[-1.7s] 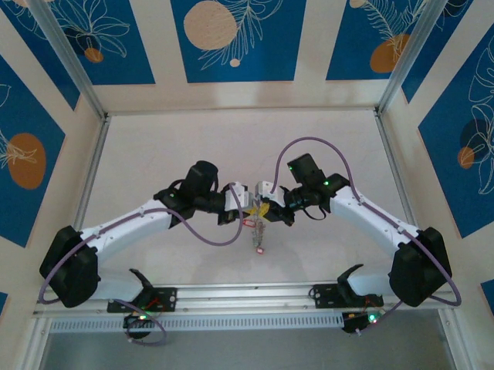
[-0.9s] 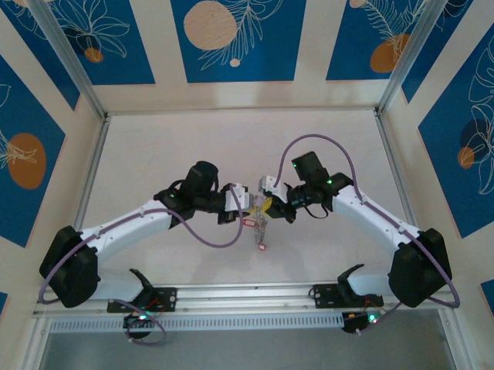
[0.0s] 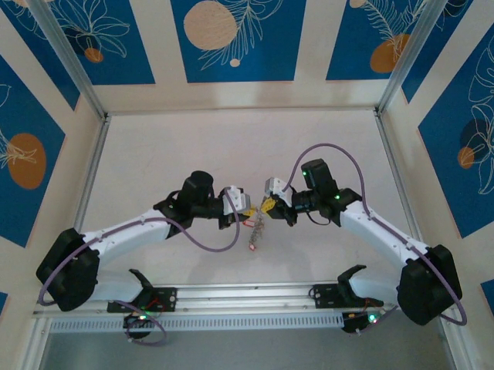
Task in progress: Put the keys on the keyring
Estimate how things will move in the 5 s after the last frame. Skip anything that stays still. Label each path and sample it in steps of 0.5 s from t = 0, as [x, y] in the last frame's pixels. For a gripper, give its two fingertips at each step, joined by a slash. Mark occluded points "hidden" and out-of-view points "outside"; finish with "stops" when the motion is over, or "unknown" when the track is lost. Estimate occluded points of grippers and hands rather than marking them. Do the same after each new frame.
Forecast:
robot's right gripper: [263, 209]/[263, 209] [261, 211]/[261, 211] [259, 211]/[259, 210] [258, 216]/[259, 210] [258, 216]/[258, 214] [258, 213]/[258, 212] [258, 213]/[258, 212] [257, 212]/[257, 211] [256, 214]/[257, 210] [254, 217]/[255, 213] [253, 216]/[253, 215]

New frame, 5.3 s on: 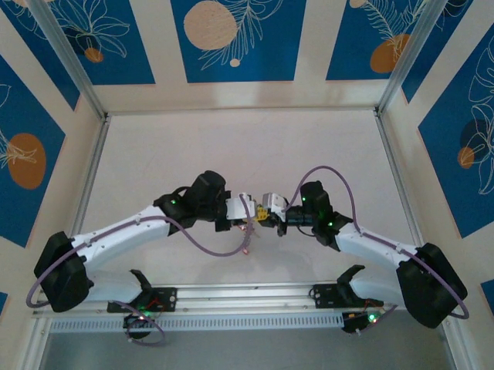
robot's left gripper: [248, 211]/[248, 217] [247, 213]/[247, 213] [247, 215]/[247, 215] [245, 213]/[245, 215] [246, 214]/[246, 214] [245, 216]/[245, 216] [243, 207]/[245, 216] [247, 208]/[247, 210] [243, 211]/[243, 211] [242, 205]/[244, 215] [239, 204]/[241, 215]
robot's right gripper: [253, 215]/[253, 215] [253, 214]/[253, 213] [250, 217]/[251, 213] [250, 215]/[250, 214] [250, 216]/[250, 213] [247, 215]/[247, 214] [247, 213]/[248, 212] [246, 207]/[247, 207] [244, 210]/[244, 209] [243, 207]/[243, 207] [247, 208]/[247, 208]

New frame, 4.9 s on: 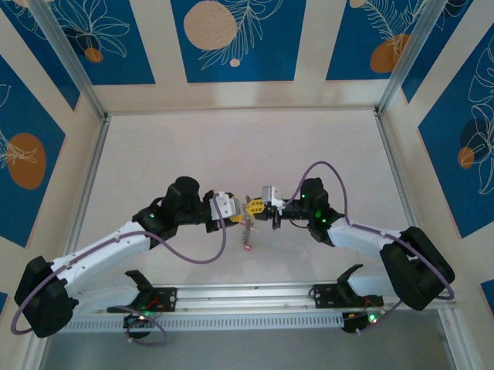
key with red tag: [248, 246] [247, 251] [244, 251] [241, 247] [244, 246] [250, 247] [248, 249] [245, 252] [245, 254] [244, 256] [247, 252]
robot's left gripper: [239, 204]/[241, 214] [242, 205]/[244, 215] [245, 210]/[246, 216] [246, 212]/[246, 212] [244, 210]/[244, 210] [244, 212]/[244, 212] [243, 211]/[244, 217] [247, 212]/[247, 214] [247, 212]/[247, 212] [244, 214]/[244, 214] [242, 215]/[242, 219]

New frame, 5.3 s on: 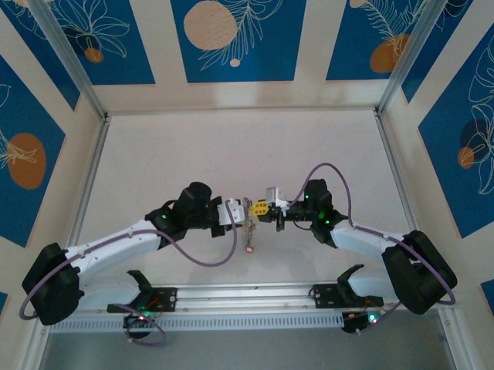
robot's left gripper: [244, 213]/[244, 218] [236, 204]/[239, 214] [239, 203]/[241, 213] [241, 208]/[241, 214] [241, 209]/[241, 211] [241, 211]/[241, 211] [240, 211]/[240, 211] [238, 208]/[238, 208] [238, 203]/[240, 214] [242, 204]/[243, 213] [244, 211]/[244, 211]

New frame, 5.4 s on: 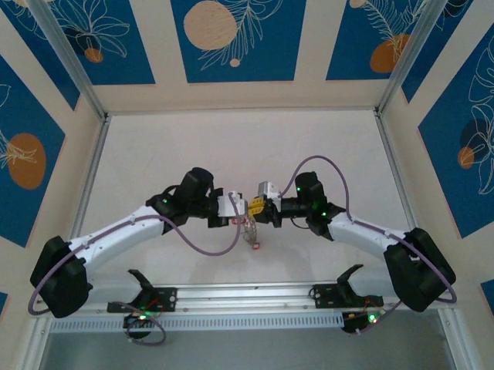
key with black tag: hidden hidden hidden [246, 214] [246, 214] [246, 214] [246, 211] [245, 207] [245, 204] [244, 206] [243, 209]
key with red tag: [255, 245] [255, 246] [255, 248] [256, 249] [256, 249] [257, 250] [254, 248] [254, 242] [256, 235] [251, 244] [248, 249]
robot's left gripper: [242, 211]/[242, 211] [242, 212]/[242, 212] [239, 216]/[239, 223] [233, 201]/[236, 214] [241, 207]/[242, 216] [242, 211]/[242, 211] [242, 214]/[242, 214] [243, 216]/[243, 216] [237, 210]/[239, 217] [227, 200]/[232, 211] [237, 209]/[241, 221]
robot's right gripper: [247, 212]/[247, 208] [244, 212]/[245, 212] [247, 212]/[247, 212] [247, 213]/[247, 213] [247, 213]/[247, 213] [247, 214]/[247, 213] [247, 208]/[247, 208] [245, 206]/[245, 205] [246, 199]/[246, 199] [245, 202]/[245, 202] [243, 208]/[243, 207]

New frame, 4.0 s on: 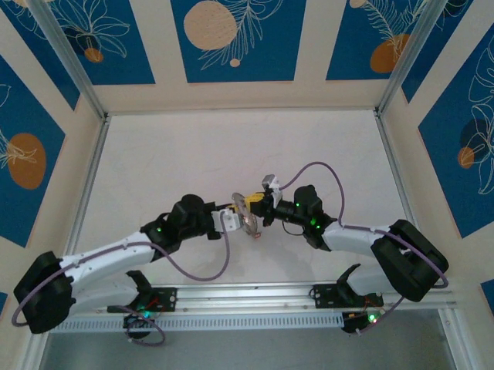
large metal keyring disc: [245, 214] [246, 218] [246, 221] [245, 222] [245, 224] [244, 226] [239, 220] [240, 213] [245, 210] [246, 204] [233, 206]
key with black tag: [245, 203] [244, 206] [243, 209] [242, 211] [242, 213] hidden [244, 198] [256, 201] [266, 209] [261, 207] [237, 200]
key with red tag: [256, 235] [251, 244] [248, 249] [247, 250] [244, 252] [243, 253] [235, 247] [229, 237] [226, 226] [228, 215] [225, 234]
key with red tag: hidden hidden [241, 220] hidden [241, 223] [239, 223] [233, 222] [239, 225] [245, 226] [251, 223] [253, 215]
robot's left gripper: [237, 210]/[238, 217] [227, 200]/[232, 212] [237, 209]/[241, 221] [241, 208]/[244, 217] [241, 216]/[241, 216] [237, 215]/[237, 215] [233, 207]/[233, 207] [235, 192]/[235, 192] [241, 189]/[241, 189] [235, 187]/[235, 188] [207, 191]/[207, 192]
robot's right gripper: [246, 199]/[246, 199] [245, 202]/[245, 202] [243, 208]/[243, 207] [242, 211]/[242, 210] [242, 211]/[242, 211] [243, 214]/[243, 214] [247, 219]/[248, 208] [266, 209]/[280, 185] [281, 200]/[303, 181] [290, 200]/[314, 185] [291, 201]/[314, 186]

